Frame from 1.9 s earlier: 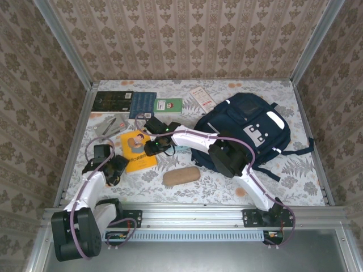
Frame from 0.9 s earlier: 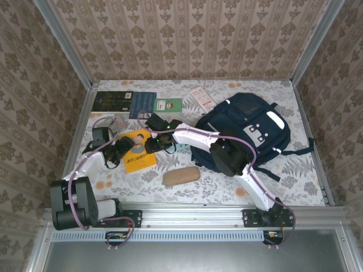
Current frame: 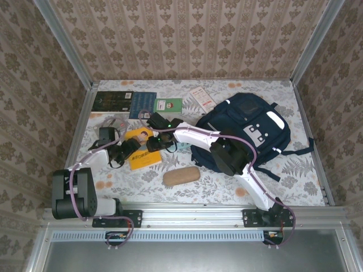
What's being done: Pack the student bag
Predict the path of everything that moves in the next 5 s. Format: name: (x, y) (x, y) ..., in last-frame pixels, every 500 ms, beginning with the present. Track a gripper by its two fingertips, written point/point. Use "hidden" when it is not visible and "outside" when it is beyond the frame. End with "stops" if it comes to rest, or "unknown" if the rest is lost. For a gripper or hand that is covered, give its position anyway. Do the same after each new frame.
yellow book: (142, 149) (145, 150) (147, 146) (147, 139) (145, 142) (147, 133) (152, 126) (155, 125) (156, 125) (156, 124) (163, 124)
robot's left gripper: (130, 155)/(139, 146) (131, 158)/(141, 150) (135, 154)/(144, 145) (143, 143)/(149, 135) (144, 149)/(146, 147) (145, 140)/(147, 139) (153, 133)/(155, 132) (154, 130)/(156, 129) (155, 131)/(157, 130) (155, 131)/(157, 130) (159, 131)/(161, 130)
robot's right gripper: (150, 150)/(157, 147) (152, 149)/(160, 147) (155, 146)/(161, 145) (152, 147)/(158, 146) (151, 147)/(158, 147) (161, 136)/(170, 133) (203, 143)/(213, 139) (214, 138)/(224, 135) (212, 147)/(223, 141) (216, 145)/(217, 145) (214, 134)/(214, 134)

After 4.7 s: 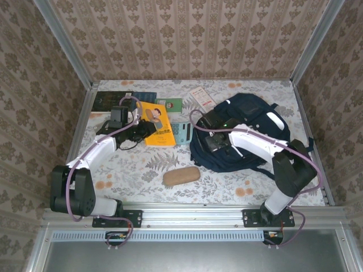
yellow book: (157, 124) (167, 124) (186, 126) (206, 128) hidden hidden hidden hidden hidden hidden (227, 134)
teal calculator: (178, 134) hidden hidden (170, 130) stops
robot's left gripper: (156, 131)/(157, 129) (164, 131)/(166, 130) (181, 131)/(183, 130) (216, 136)/(218, 135) (233, 134)/(235, 133) (236, 134)/(238, 132) (221, 139)/(230, 135) (221, 139)/(222, 139) (236, 132)/(237, 132) (231, 139)/(238, 136) (215, 140)/(227, 137)
robot's right gripper: (216, 142)/(216, 142) (217, 129)/(217, 129) (229, 116)/(229, 116) (225, 113)/(225, 113) (226, 113)/(226, 113) (224, 112)/(224, 112) (223, 112)/(223, 112) (223, 112)/(223, 112) (223, 111)/(223, 111) (225, 112)/(225, 112) (226, 108)/(226, 108)

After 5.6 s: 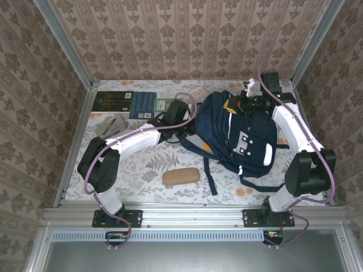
yellow book: (221, 135) (227, 138) hidden hidden hidden hidden hidden hidden hidden hidden hidden
blue book: (143, 105) (143, 105) (143, 105) (143, 105) (142, 111) (143, 128) (149, 146) (152, 154) stops
navy backpack: (234, 134) (238, 138) (236, 140) (236, 141) (236, 141) (236, 141) (237, 141) (239, 141) stops
teal calculator: (163, 129) (161, 128) (161, 128) (161, 128) (162, 132) (167, 139) (174, 143) (177, 144) stops
robot's left gripper: (196, 130)/(209, 126) (173, 125)/(187, 121) (146, 113)/(159, 107) (140, 107)/(150, 102) (143, 111)/(151, 107) (140, 134)/(148, 129) (149, 152)/(157, 146) (150, 159)/(159, 153) (134, 154)/(144, 145) (131, 151)/(142, 142) (135, 153)/(146, 145)
robot's right gripper: (225, 106)/(225, 106) (230, 112)/(230, 112) (225, 115)/(227, 116) (213, 112)/(223, 112) (187, 124)/(198, 123) (179, 126)/(192, 125) (174, 126)/(189, 125) (171, 126)/(190, 124) (162, 141)/(175, 139) (161, 149)/(170, 147) (164, 153)/(170, 152)

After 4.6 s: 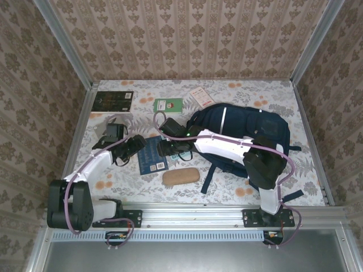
robot's left gripper: (132, 152)/(143, 143) (135, 154)/(146, 145) (136, 157)/(147, 149) (137, 157)/(148, 150) (138, 159)/(149, 151) (146, 156)/(154, 150) (139, 158)/(149, 151) (137, 162)/(143, 158) (137, 165)/(141, 162) stops
robot's right gripper: (162, 150)/(170, 148) (164, 154)/(170, 153) (162, 158)/(168, 157) (161, 158)/(167, 157) (161, 158)/(166, 157) (161, 158)/(165, 157) (161, 157)/(166, 156) (159, 157)/(166, 156) (159, 156)/(167, 156) (158, 155)/(165, 155) (157, 154)/(165, 154)

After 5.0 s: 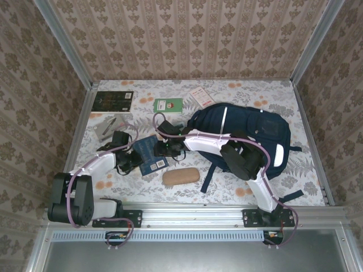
blue book: (150, 155) (150, 155) (150, 155) (147, 154) (145, 154) (140, 151) (145, 152) (151, 148) (155, 144) (159, 134) (161, 120)
robot's left gripper: (138, 165)/(141, 163) (138, 165)/(141, 163) (138, 165)/(140, 163) (137, 165)/(140, 163) (137, 166)/(139, 164) (137, 167)/(139, 165) (139, 166)/(141, 164) (134, 164)/(143, 156) (129, 167)/(143, 154) (139, 150)/(148, 137) (149, 131)/(152, 120)
robot's right gripper: (157, 154)/(165, 154) (158, 155)/(168, 155) (157, 157)/(164, 157) (154, 150)/(160, 151) (152, 147)/(157, 148) (146, 148)/(149, 148) (150, 159)/(151, 159) (156, 150)/(157, 150) (158, 151)/(159, 151) (163, 141)/(164, 141) (163, 128)/(163, 128)

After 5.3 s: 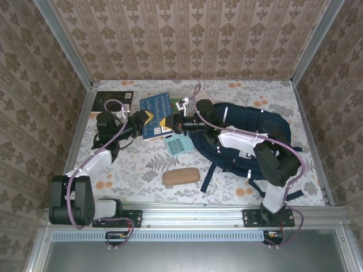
blue book: (157, 116) (157, 118) (158, 121) (161, 127) (159, 130) (159, 130) (167, 128) (186, 128) (199, 129) hidden hidden
navy backpack: (240, 141) (240, 141) (240, 141) (240, 141) (240, 141) (237, 140) (231, 139) (231, 136) stops
teal calculator: (179, 141) (179, 141) (178, 140) (178, 140) (178, 140) (175, 142) (168, 145) (165, 147) stops
robot's left gripper: (152, 121)/(152, 115) (152, 118)/(153, 117) (155, 121)/(155, 120) (157, 126)/(157, 125) (156, 129)/(156, 128) (154, 132)/(155, 131) (161, 125)/(162, 124) (180, 126)/(181, 125) (202, 123)/(203, 122) (208, 135)/(215, 131) (196, 132)/(212, 126)
robot's right gripper: (160, 124)/(161, 125) (169, 126)/(176, 130) (201, 125)/(213, 127) (206, 129)/(218, 128) (211, 132)/(212, 132) (211, 131)/(211, 131) (209, 125)/(209, 125) (215, 117)/(215, 117) stops

